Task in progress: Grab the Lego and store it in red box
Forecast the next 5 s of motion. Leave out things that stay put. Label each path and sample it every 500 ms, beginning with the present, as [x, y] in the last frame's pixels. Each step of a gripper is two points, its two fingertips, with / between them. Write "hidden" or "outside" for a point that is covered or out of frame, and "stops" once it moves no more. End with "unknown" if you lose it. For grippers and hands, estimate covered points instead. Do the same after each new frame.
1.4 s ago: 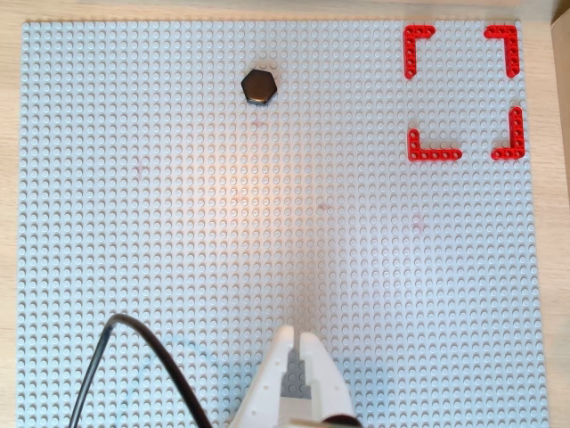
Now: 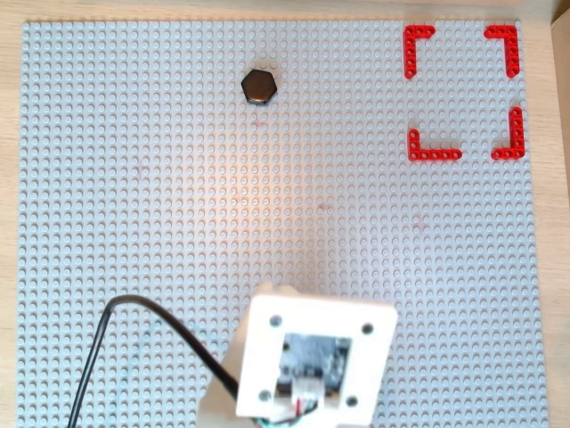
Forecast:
black hexagonal Lego piece: [259, 86] [259, 86] [259, 86] [259, 86] [259, 86] [259, 86] hidden hidden [175, 53] stops
white robot gripper: [265, 284]/[287, 287] [253, 227]/[276, 229] [240, 170]/[265, 171] [231, 123]/[259, 123] [235, 111]/[271, 111] [234, 97]/[278, 99] [238, 90]/[283, 93] [244, 86]/[285, 89] [243, 82]/[271, 86] [218, 83]/[244, 84] [170, 81]/[201, 80]

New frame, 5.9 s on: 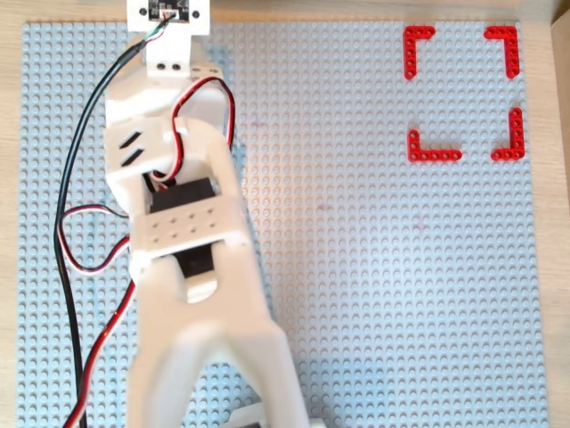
white robot gripper: [152, 62]/[195, 66] [152, 59]/[195, 62] [151, 55]/[195, 59] [149, 53]/[190, 55] [147, 51]/[185, 52] [152, 48]/[188, 49] [186, 45]/[223, 48] [220, 41]/[259, 47] [260, 42]/[299, 51] [324, 63]/[362, 74] [389, 83]/[425, 97]

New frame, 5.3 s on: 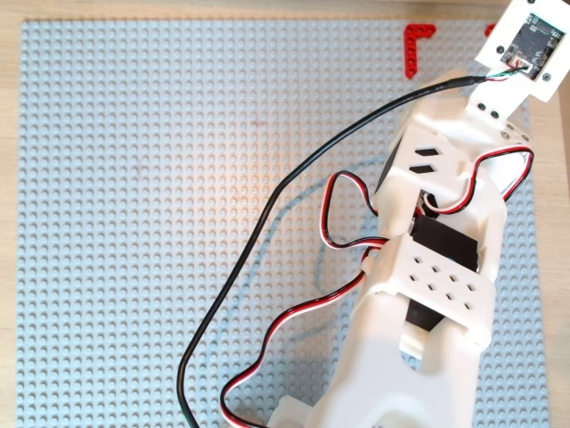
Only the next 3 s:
white robot gripper: [427, 95]/[463, 111] [389, 89]/[424, 104] [340, 161]/[372, 173] [290, 313]/[314, 319] outside outside outside

